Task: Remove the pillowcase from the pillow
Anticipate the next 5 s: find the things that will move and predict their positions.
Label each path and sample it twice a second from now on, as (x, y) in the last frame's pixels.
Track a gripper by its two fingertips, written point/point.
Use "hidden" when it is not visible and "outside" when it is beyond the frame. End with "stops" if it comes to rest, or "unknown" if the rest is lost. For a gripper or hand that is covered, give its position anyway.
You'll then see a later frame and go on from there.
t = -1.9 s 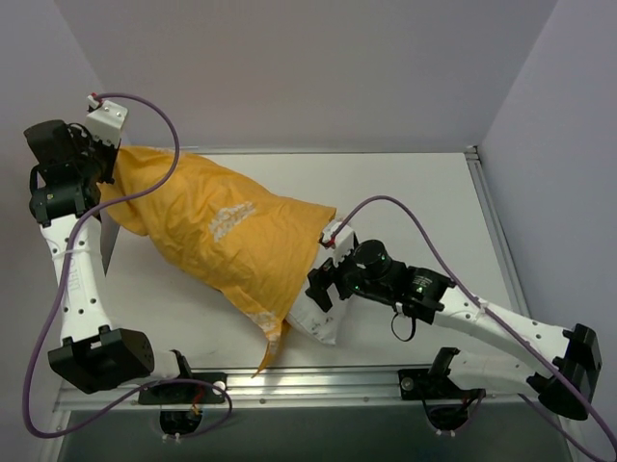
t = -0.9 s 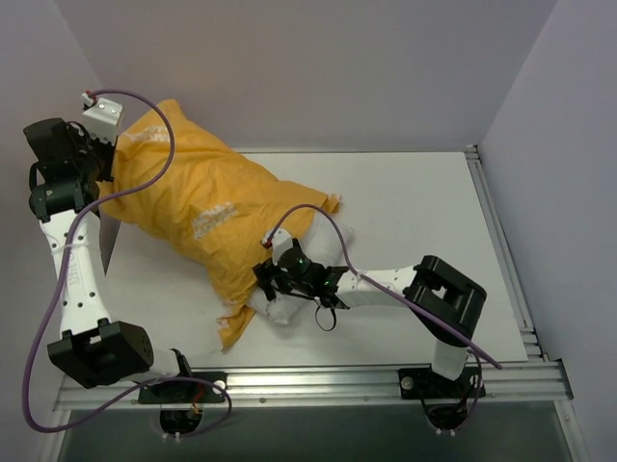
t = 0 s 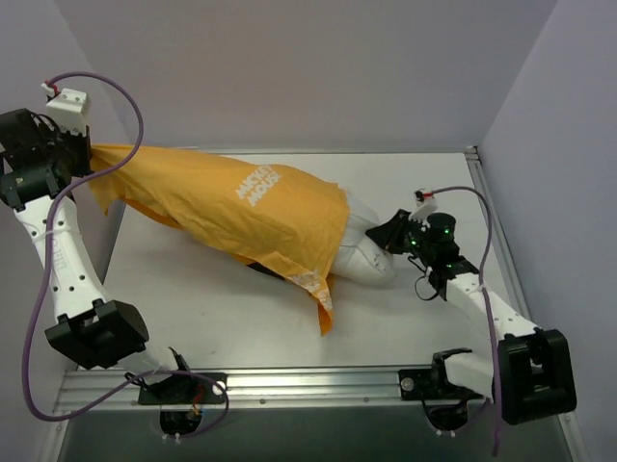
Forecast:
orange pillowcase: (237, 210) (251, 208) (164, 209) (183, 206) (189, 201) (202, 217) (204, 229) (204, 233) (216, 243) (237, 262) (253, 276)
white pillow: (282, 219) (321, 219) (205, 219) (221, 216) (228, 212) (240, 215) (248, 221) (251, 223) (265, 226) (292, 232) (315, 237)
robot's left gripper: (85, 153)/(85, 153) (94, 155)/(94, 155) (58, 131)/(58, 131) (77, 114)/(77, 114) (83, 114)/(83, 114) (70, 118)/(117, 130) (233, 180)/(257, 206) (269, 206)/(293, 228) (281, 213)/(285, 217) (256, 206)/(256, 206) (260, 219)/(260, 219)
robot's right gripper: (370, 232)/(371, 233) (453, 226)/(454, 227) (431, 198)/(431, 198) (290, 261)/(314, 234) (272, 249)/(293, 223) (288, 235)/(289, 234) (301, 243)/(302, 242) (298, 248)/(299, 248) (305, 245)/(306, 245) (347, 236)/(348, 236) (391, 233)/(393, 233)

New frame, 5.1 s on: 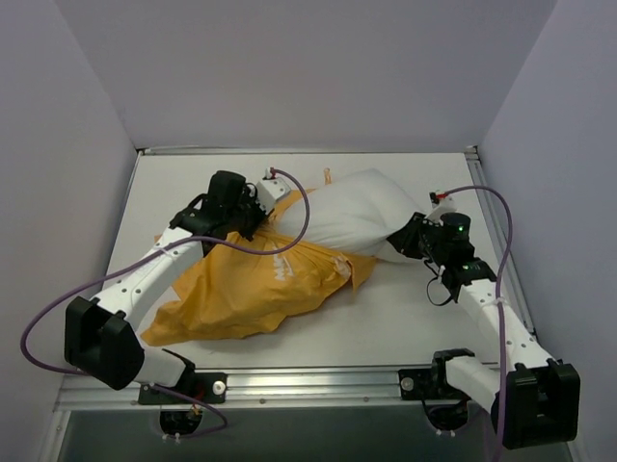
orange pillowcase: (256, 279) (255, 278) (242, 272) (238, 255) (239, 253) (245, 247) (253, 213) (254, 208) (244, 215) (239, 221) (236, 235)
white pillow: (320, 239) (314, 241) (284, 241) (285, 232) (290, 230) (300, 225) (330, 209) (341, 216) (337, 240) (330, 250) (303, 284)
robot's left gripper: (261, 222)/(261, 222) (259, 223)/(262, 229) (299, 191)/(304, 233) (337, 284)/(314, 309) (364, 252)/(347, 278) (324, 258)/(324, 258) (263, 254)/(263, 254) (239, 238)/(239, 238) (247, 256)/(247, 256) (240, 274)/(239, 276) (265, 225)/(268, 265)
robot's right gripper: (391, 236)/(392, 237) (391, 238)/(392, 238) (354, 223)/(355, 223) (343, 216)/(344, 216) (340, 218)/(341, 218) (360, 214)/(362, 215) (399, 211)/(400, 211) (403, 221)/(404, 221) (352, 253)/(378, 249) (356, 190)/(386, 188) (326, 262)/(350, 257)

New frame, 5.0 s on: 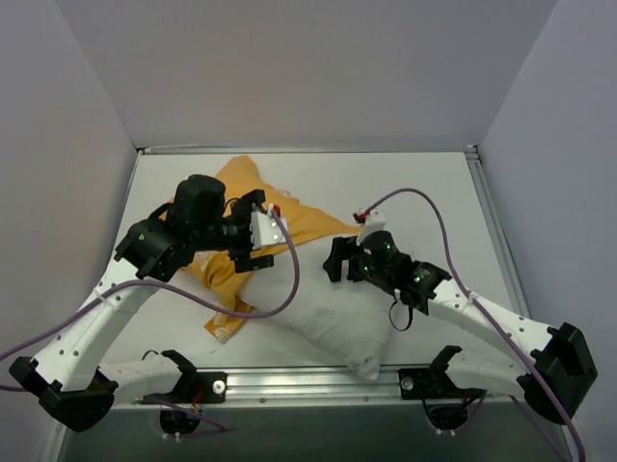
orange pillowcase: (236, 236) (210, 241) (210, 241) (210, 241) (210, 241) (208, 241) (203, 240) (203, 243) (214, 251) stops
white pillow: (301, 287) (291, 307) (291, 307) (292, 306) (296, 302) (292, 295) (281, 293) (287, 289) (310, 286) (317, 271) (314, 264)
robot's left gripper: (268, 219)/(274, 259) (326, 233)/(330, 260) (300, 235)/(303, 261) (300, 230)/(300, 230) (301, 221)/(301, 221) (294, 213)/(294, 213) (293, 213)/(293, 213) (260, 195)/(260, 195) (235, 186)/(235, 186) (218, 156)/(239, 181) (179, 150)/(205, 173)
robot's right gripper: (324, 266)/(348, 262) (309, 291)/(331, 286) (311, 291)/(333, 287) (310, 291)/(332, 287) (327, 220)/(357, 212) (318, 244)/(340, 232) (300, 258)/(313, 250) (320, 261)/(321, 260) (364, 244)/(365, 244) (394, 219)/(394, 219) (383, 211)/(394, 211)

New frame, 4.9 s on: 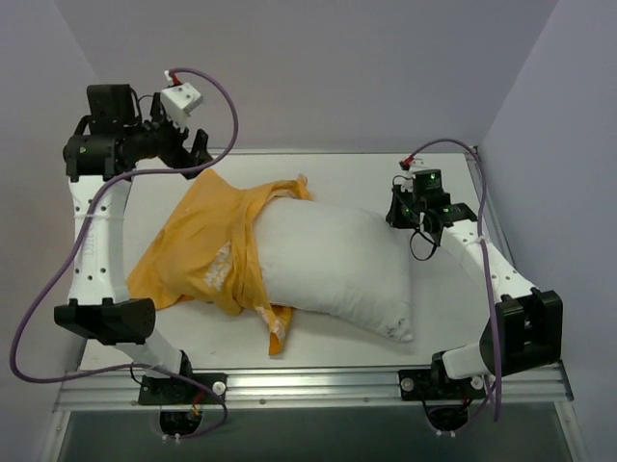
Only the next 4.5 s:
orange pillowcase: (212, 250) (213, 251) (221, 248) (226, 236) (224, 224) (165, 213) (101, 208) (166, 215) (199, 225) (195, 221)
white pillow: (314, 264) (315, 264) (315, 262) (317, 246) (332, 231) (343, 223) (385, 224) (383, 228) stops
robot's left gripper: (190, 137)/(216, 161) (182, 253)/(197, 283) (193, 265)/(203, 284) (194, 258)/(194, 258) (179, 225)/(179, 225) (68, 145)/(68, 145) (84, 119)/(84, 119) (134, 148)/(166, 166) (127, 202)/(164, 214) (121, 291)/(159, 298)
robot's right gripper: (387, 217)/(388, 217) (322, 231)/(355, 225) (295, 268)/(326, 259) (315, 244)/(317, 244) (351, 217)/(353, 218) (392, 207)/(394, 207) (423, 215)/(424, 215) (406, 214)/(436, 219) (406, 209)/(440, 216) (408, 220)/(443, 228)

